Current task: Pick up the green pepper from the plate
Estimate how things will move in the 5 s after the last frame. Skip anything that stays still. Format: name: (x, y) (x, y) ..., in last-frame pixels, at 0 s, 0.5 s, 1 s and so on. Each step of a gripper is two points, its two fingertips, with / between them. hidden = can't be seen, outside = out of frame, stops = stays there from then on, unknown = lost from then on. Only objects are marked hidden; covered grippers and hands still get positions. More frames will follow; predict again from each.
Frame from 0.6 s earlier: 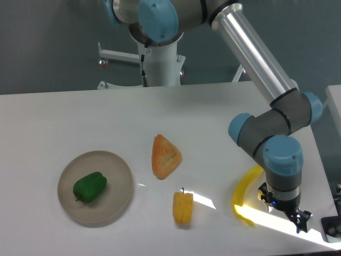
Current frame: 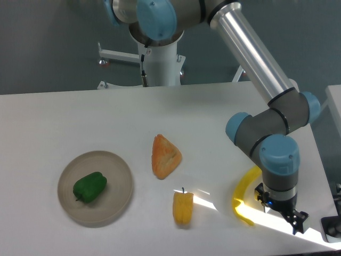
gripper: (300, 233)/(271, 212) (277, 224)/(250, 202) (229, 199)/(200, 182) (163, 188)/(134, 175) (129, 182)/(102, 168) (113, 188)/(88, 173) (107, 191)/(83, 174) (104, 191)/(81, 174) (104, 191)/(81, 174) (97, 189)/(88, 182) (103, 191)/(95, 185)

